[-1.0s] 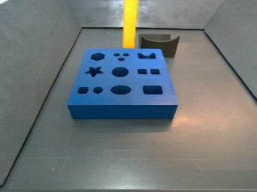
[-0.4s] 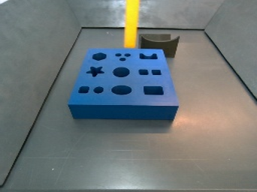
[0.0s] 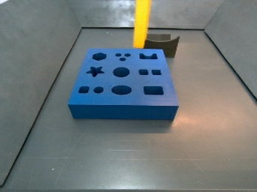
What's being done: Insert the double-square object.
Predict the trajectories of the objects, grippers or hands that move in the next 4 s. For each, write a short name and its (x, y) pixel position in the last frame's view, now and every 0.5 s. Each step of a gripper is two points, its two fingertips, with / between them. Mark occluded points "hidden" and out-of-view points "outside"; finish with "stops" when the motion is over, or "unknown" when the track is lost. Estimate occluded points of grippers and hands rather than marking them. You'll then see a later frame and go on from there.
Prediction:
yellow double-square peg: (142, 12) (153, 12) (165, 16) (166, 20) (166, 24) (161, 30) (157, 37) (156, 46) (156, 55)
robot gripper: outside outside outside outside (172, 10)/(166, 7) (164, 18)/(161, 14) (159, 26)/(158, 22) (159, 36)/(158, 31) (159, 46)/(158, 40)

